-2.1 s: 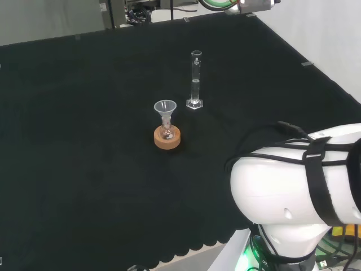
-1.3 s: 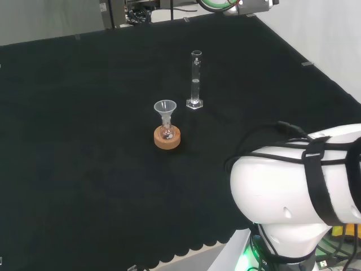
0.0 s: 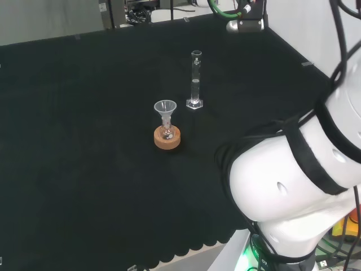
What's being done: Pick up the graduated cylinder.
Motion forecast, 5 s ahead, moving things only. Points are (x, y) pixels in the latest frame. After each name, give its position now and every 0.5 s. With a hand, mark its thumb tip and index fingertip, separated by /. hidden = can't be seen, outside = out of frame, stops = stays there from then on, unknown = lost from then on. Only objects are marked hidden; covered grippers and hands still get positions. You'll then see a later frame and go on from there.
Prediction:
white and black robot hand: outside (196, 11)/(204, 0) (201, 25)/(207, 7) (205, 32)/(211, 10) (205, 39)/(210, 17) (204, 48)/(208, 26) (201, 60)/(204, 38) (203, 63)/(205, 41) (198, 69)/(200, 46) (198, 76)/(199, 53) (198, 81)/(198, 57)

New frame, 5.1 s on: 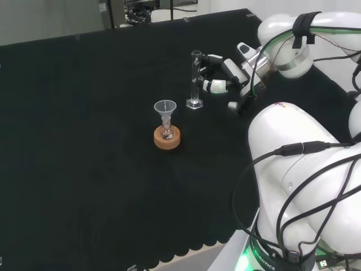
white and black robot hand: (197, 82)/(198, 58) (195, 84)/(195, 60) (192, 85)/(191, 62) (192, 85)/(191, 63) (191, 84)/(190, 64) (191, 84)/(190, 65) (191, 84)/(190, 66) (190, 83)/(189, 66) (190, 82)/(188, 69) (190, 82)/(188, 71) (190, 82)/(191, 73)

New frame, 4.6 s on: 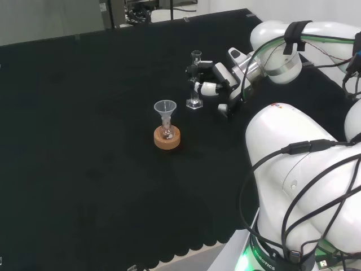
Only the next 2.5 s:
glass graduated cylinder: (195, 80) (199, 81) (199, 77) (199, 73) (199, 71) (204, 72)
white and black robot hand: (190, 82)/(188, 71) (191, 81)/(191, 74) (190, 79)/(191, 71) (190, 76)/(190, 68) (190, 74)/(190, 65) (194, 76)/(193, 66)

